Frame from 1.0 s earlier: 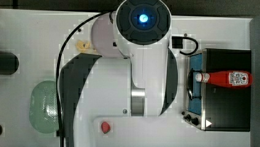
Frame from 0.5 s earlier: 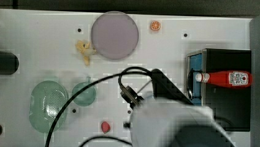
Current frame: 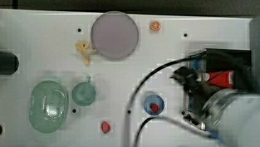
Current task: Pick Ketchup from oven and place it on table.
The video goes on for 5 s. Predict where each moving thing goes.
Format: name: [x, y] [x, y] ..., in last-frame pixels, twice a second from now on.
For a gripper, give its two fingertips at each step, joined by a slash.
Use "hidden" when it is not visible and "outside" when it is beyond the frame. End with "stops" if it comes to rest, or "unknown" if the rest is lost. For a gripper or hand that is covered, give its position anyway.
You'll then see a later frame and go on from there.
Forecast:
red ketchup bottle: [225, 79] [225, 79] [225, 79] [226, 79] [226, 78] [229, 78] [232, 74] [198, 52] hidden [131, 79] hidden
gripper: [196, 108]/[179, 79] [226, 100]/[219, 75] [245, 93]/[241, 69] [235, 85]/[234, 64] [229, 89]/[229, 71] [236, 88]/[236, 74] [236, 84]/[235, 68] [213, 60]/[207, 39] [147, 56]/[135, 41] [135, 80]/[125, 69] [142, 89]/[134, 80]

